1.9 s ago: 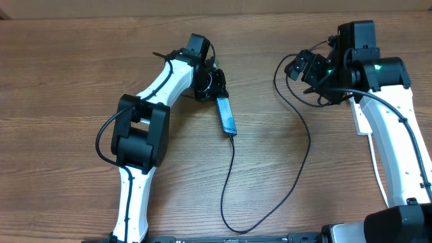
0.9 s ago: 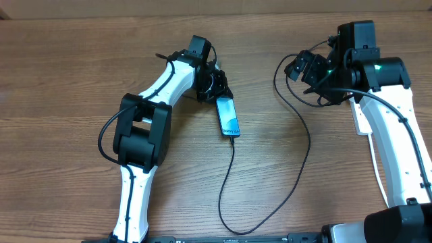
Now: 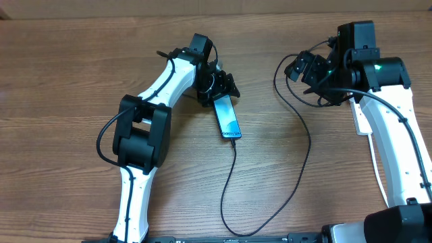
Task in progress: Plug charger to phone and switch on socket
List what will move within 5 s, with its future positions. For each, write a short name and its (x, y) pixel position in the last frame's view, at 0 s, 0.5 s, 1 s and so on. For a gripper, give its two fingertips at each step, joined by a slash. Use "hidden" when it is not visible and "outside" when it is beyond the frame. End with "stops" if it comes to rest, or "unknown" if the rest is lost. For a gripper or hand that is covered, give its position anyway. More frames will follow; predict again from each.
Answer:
robot's left gripper: (220, 104)/(237, 95) (212, 108)/(236, 96) (200, 115)/(227, 105) (172, 80)/(206, 74) (153, 68)/(194, 61) stops
robot's right gripper: (287, 72)/(316, 89) (287, 72)/(316, 89) (287, 72)/(316, 89) (289, 72)/(318, 89) (290, 73)/(319, 90) (290, 75)/(319, 93) (318, 70)/(343, 92) (398, 69)/(419, 97) (385, 74)/(403, 97) (374, 79)/(391, 100) (370, 79)/(387, 97)

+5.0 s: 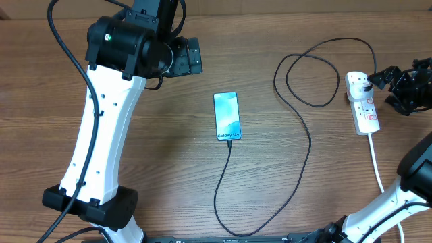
robot's right gripper: (370, 79)/(387, 97) (355, 80)/(373, 96) (354, 81)/(374, 96) (352, 84)/(372, 99) (351, 83)/(370, 98) (348, 82)/(367, 97) (349, 81)/(367, 97) (353, 77)/(371, 93) (354, 82)/(372, 99) stops

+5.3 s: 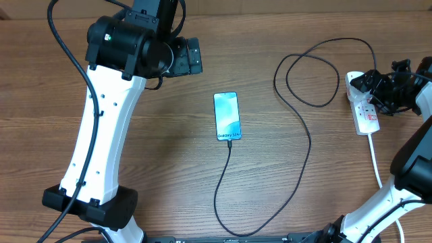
robot's left gripper: (153, 69)/(194, 62) (153, 69)/(194, 62) (153, 69)/(194, 62) (153, 69)/(194, 62) (153, 69)/(194, 62) (153, 69)/(194, 62) (153, 69)/(194, 62) (150, 59)/(191, 52) (129, 77)/(170, 67) (104, 110)/(139, 104) (109, 137)/(139, 131)
robot's right gripper: (351, 83)/(370, 100) (349, 83)/(367, 99) (348, 83)/(366, 99) (360, 88)/(378, 111) (393, 66)/(416, 94) stops

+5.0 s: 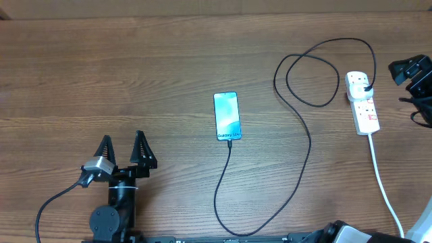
robot's left gripper: (109, 137)/(139, 131) (112, 146)/(145, 139) (115, 143)/(152, 143) stops
robot's right gripper: (392, 67)/(415, 94) (392, 67)/(415, 94) (392, 67)/(415, 94) (392, 67)/(415, 94) (392, 67)/(415, 94) (392, 67)/(415, 94) (383, 49)/(410, 72) (332, 81)/(363, 88) (322, 123)/(351, 129) (318, 134)/(347, 140) (317, 135)/(349, 136)

